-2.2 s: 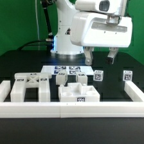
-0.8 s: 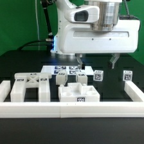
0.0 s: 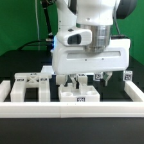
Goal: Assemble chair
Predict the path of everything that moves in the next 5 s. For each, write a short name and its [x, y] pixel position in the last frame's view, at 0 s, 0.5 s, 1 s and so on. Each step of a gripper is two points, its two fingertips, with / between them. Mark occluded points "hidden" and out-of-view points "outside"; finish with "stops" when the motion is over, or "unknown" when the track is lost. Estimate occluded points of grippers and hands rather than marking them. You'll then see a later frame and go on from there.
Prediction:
white chair seat: [79, 93] [79, 93] [78, 94] [77, 94] [81, 93] [98, 93] [113, 92] [117, 96] [117, 97] stops
gripper: [78, 89]/[101, 87] [80, 96]/[101, 94] [87, 96]/[94, 95] [90, 95]/[91, 95] [94, 95]/[95, 95] [112, 96]/[113, 96] [126, 95]/[128, 95] [131, 93]/[133, 93] [121, 92]/[140, 91] [111, 85]/[133, 83] [81, 72]/[102, 70]

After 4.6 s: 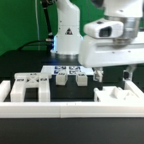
white chair leg: [81, 79] [81, 79] [81, 79] [81, 79] [81, 79] [81, 79] [81, 79] [81, 79] [81, 79] [84, 74] [87, 70]
gripper: [105, 82]/[127, 80] [78, 72]/[99, 70] [69, 73]/[91, 72] [70, 73]/[90, 72] [73, 73]/[93, 72] [72, 73]/[92, 72] [72, 76]/[92, 75] [71, 79]/[91, 78] [74, 80]/[88, 79] [77, 80]/[86, 79] [81, 70]/[91, 69]

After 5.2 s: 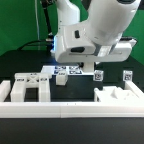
white chair leg: [88, 66] [90, 66] [95, 63] [105, 61] [108, 63] [125, 66] [131, 71] [134, 77] [135, 82] [135, 85] [135, 85]
gripper: [82, 67]/[92, 66] [85, 68]/[94, 67] [89, 62]/[100, 62] [98, 58]/[109, 58] [101, 58]/[112, 58] [123, 62]/[134, 61] [125, 62]/[136, 62] [129, 69]/[140, 68] [131, 76]/[141, 76] [131, 80]/[141, 79] [130, 80]/[140, 79]

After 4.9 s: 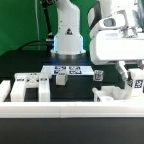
gripper: [130, 79]/[140, 79] [125, 81]/outside [124, 75]/outside [124, 72]/outside [125, 75]/outside [123, 77]/outside [130, 77]/[140, 75] [130, 76]/[142, 76] [131, 76]/[143, 77] [129, 75]/outside [125, 76]/outside

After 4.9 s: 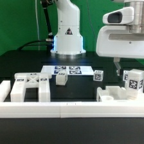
gripper: [124, 75]/outside [128, 76]/outside [128, 78]/outside [133, 77]/[143, 76] [131, 77]/[142, 77] [130, 77]/[143, 78] [130, 76]/[141, 79] [126, 75]/outside [129, 76]/outside [129, 77]/outside [129, 78]/outside

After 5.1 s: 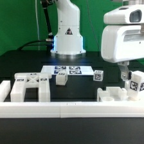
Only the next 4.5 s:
gripper: [129, 79]/outside [133, 78]/[143, 76] [131, 78]/[143, 77] [131, 77]/[143, 79] [132, 77]/[143, 79] [126, 76]/outside [128, 78]/outside [127, 79]/outside [130, 80]/[143, 77] [132, 79]/[141, 78]

